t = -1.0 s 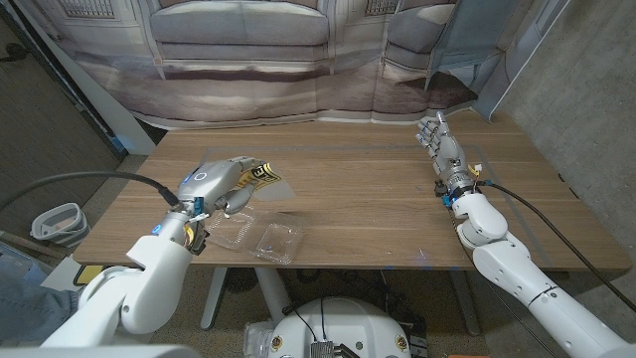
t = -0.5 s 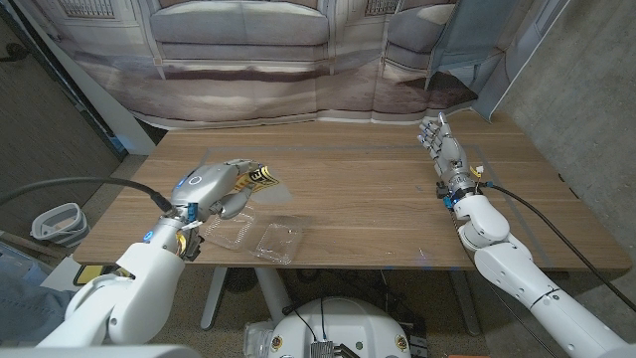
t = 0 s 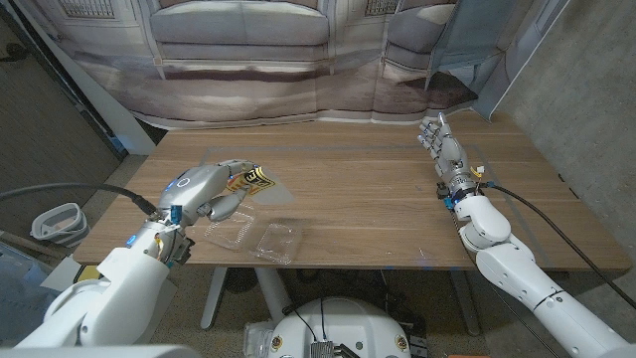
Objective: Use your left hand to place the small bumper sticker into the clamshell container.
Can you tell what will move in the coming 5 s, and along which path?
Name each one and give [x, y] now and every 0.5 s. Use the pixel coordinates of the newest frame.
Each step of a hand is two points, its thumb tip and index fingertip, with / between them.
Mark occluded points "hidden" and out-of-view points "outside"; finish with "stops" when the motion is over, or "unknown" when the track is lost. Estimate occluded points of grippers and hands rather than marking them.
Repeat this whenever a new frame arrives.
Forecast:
yellow bumper sticker: [254, 184] [254, 189] [254, 194] [254, 199] [260, 204] [268, 210] [271, 215] [268, 220] [265, 223] stops
left robot hand: [244, 191]/[257, 166] [245, 196]/[258, 171] [246, 201]/[259, 176] [247, 206]/[260, 181] [254, 211]/[267, 187] [262, 216]/[275, 193] [266, 220]/[279, 197] [261, 226]/[274, 203] [256, 231]/[270, 208] [257, 234]/[271, 212] [258, 238]/[271, 215]

